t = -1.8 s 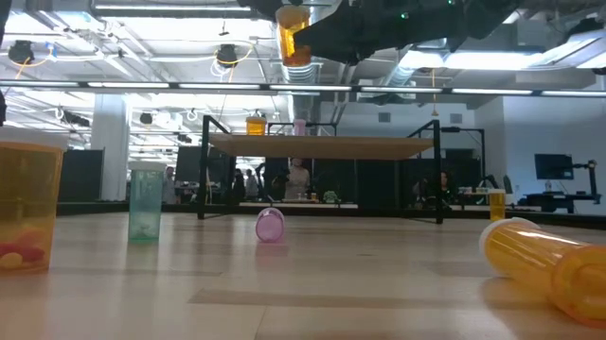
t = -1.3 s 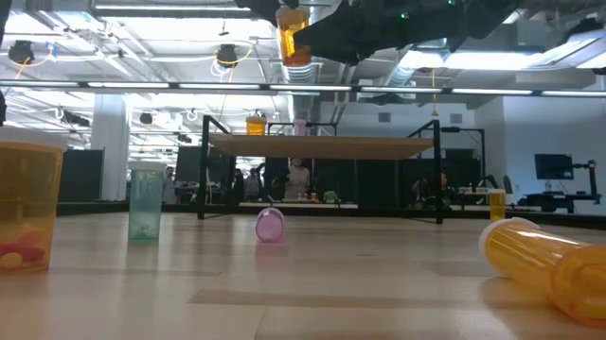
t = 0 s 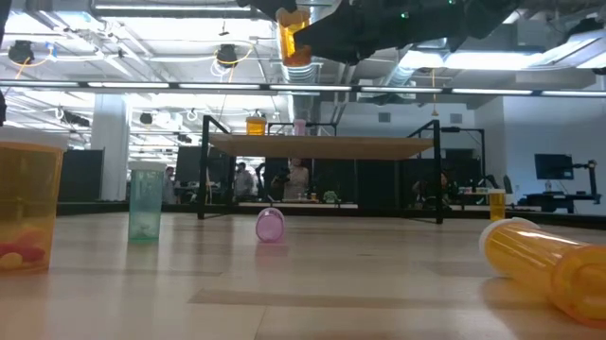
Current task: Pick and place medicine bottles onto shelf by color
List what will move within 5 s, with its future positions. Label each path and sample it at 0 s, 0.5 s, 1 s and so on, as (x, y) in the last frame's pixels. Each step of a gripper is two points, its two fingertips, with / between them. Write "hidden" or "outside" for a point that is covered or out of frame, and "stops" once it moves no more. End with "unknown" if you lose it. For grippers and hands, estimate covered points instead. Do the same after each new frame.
orange medicine bottle: (294, 37) (284, 53) (272, 74) (255, 102) (255, 111) (257, 103) (255, 101) (250, 107) (250, 115) (253, 123) (252, 124)
robot's left gripper: (287, 27)/(292, 15) (283, 30)/(287, 20) (266, 68)/(273, 63) (249, 92)/(257, 89) (249, 105)/(258, 102) (254, 96)/(262, 93) (250, 92)/(258, 88) (240, 83)/(248, 78) (241, 109)/(250, 105) (248, 115)/(257, 110) (242, 118)/(252, 115)
robot's right gripper: (295, 36)/(297, 47) (299, 45)/(301, 58) (329, 64)/(330, 74) (368, 46)/(363, 61) (384, 11)/(376, 31) outside/(383, 19) (396, 0)/(384, 22) outside/(375, 6) outside/(370, 19) stops

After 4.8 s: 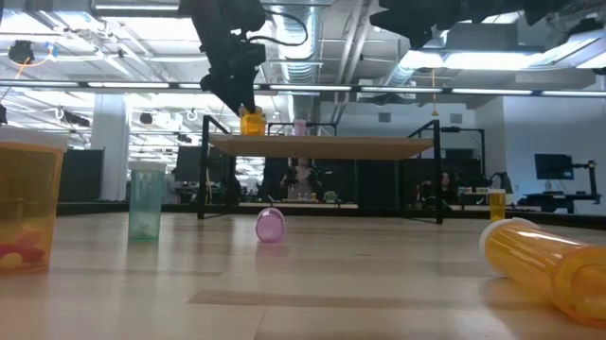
robot's left gripper: (242, 118)/(252, 114) (239, 118)/(249, 115) (221, 80)/(231, 74) (239, 20)/outside (251, 8)/outside (251, 10)/outside (252, 19)/(250, 5) (263, 40)/(262, 28) (255, 31)/(252, 17) (253, 37)/(251, 22) (253, 39)/(252, 24)
robot's right gripper: (379, 2)/(371, 21) (379, 2)/(371, 21) (381, 8)/(372, 28) (382, 11)/(373, 31) outside/(388, 22) outside/(403, 14) outside/(398, 22) (400, 22)/(386, 48) (393, 27)/(379, 52) (406, 34)/(393, 61) (450, 64)/(435, 91)

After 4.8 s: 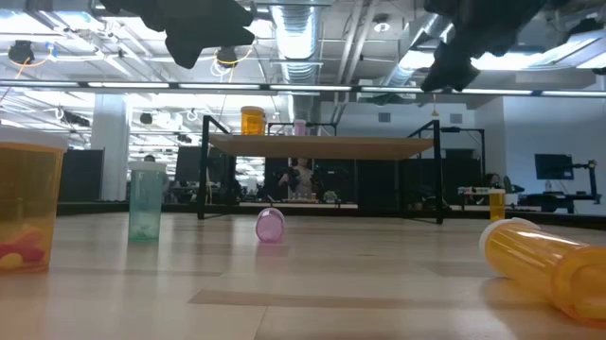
robot's left gripper: (253, 37)/(251, 22) (255, 36)/(254, 21) (262, 31)/(263, 15) (264, 28)/(265, 10) (266, 49)/(268, 32) (287, 61)/(293, 32) (288, 65)/(294, 37) stops
robot's right gripper: (437, 63)/(423, 88) (478, 75)/(460, 102) (566, 118)/(544, 139) (579, 121)/(567, 138) outside outside outside outside outside stops

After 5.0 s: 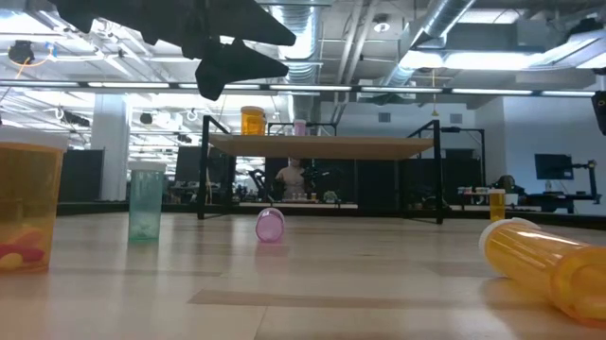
pink medicine bottle: hidden (604, 228) (570, 223) (499, 187) (411, 122) (358, 66) (345, 56) (341, 53) (338, 49) stops
robot's left gripper: (288, 69)/(294, 42) (287, 70)/(293, 44) (289, 68)/(292, 38) (289, 61)/(292, 31) (301, 33)/(302, 1) (313, 15)/outside (322, 30)/outside (328, 24)/outside (333, 46)/(336, 16) (326, 45)/(327, 14) (324, 68)/(330, 46)
robot's right gripper: outside outside (604, 233)/outside (519, 196)/(521, 202) (423, 133)/(424, 139) (363, 70)/(364, 79) (352, 72)/(355, 80) (347, 68)/(350, 75) (345, 64)/(348, 71) stops

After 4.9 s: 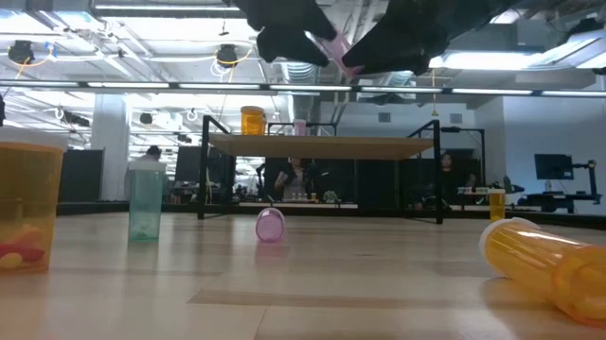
pink medicine bottle: (338, 49) (338, 49) (339, 50) (340, 49) (340, 49) (340, 50) (340, 50) (339, 51) (322, 53) (300, 61) (295, 85)
robot's left gripper: (327, 64)/(332, 41) (326, 61)/(329, 45) (327, 55)/(331, 30) (331, 40)/(335, 15) (327, 44)/(330, 21) (329, 44)/(331, 29) (329, 41)/(331, 31) (329, 41)/(331, 31) (319, 44)/(320, 34) (293, 41)/(297, 36) (297, 81)/(301, 78)
robot's right gripper: (345, 63)/(348, 71) (345, 63)/(348, 71) (346, 64)/(348, 72) (346, 64)/(348, 72) (345, 64)/(348, 71) (345, 64)/(348, 72) (345, 64)/(348, 72) (345, 64)/(349, 73) (353, 69)/(358, 84) (362, 64)/(368, 81) (360, 66)/(367, 82)

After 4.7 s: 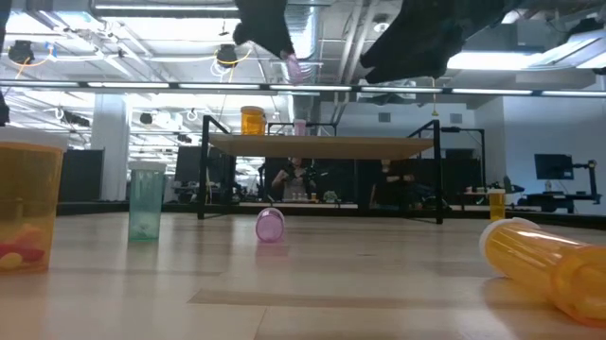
pink medicine bottle: (292, 67) (297, 97) (302, 127) (299, 127) (296, 127) (298, 127) (299, 127) (297, 127) stops
robot's left gripper: (287, 59)/(292, 54) (300, 95)/(304, 93) (299, 121)/(303, 120) (293, 121)/(297, 119) (289, 118)/(293, 116) (291, 116)/(295, 115) (293, 117)/(297, 115) (293, 118)/(296, 117) (287, 120)/(291, 119) (279, 118)/(282, 117) (280, 116)/(283, 115)
robot's right gripper: (362, 64)/(369, 81) (360, 64)/(367, 81) (360, 63)/(367, 81) (360, 63)/(367, 80) (359, 62)/(366, 80) (359, 62)/(366, 80) (359, 62)/(366, 80) (359, 62)/(366, 80) (359, 62)/(366, 80) (344, 67)/(356, 80) (330, 73)/(344, 80)

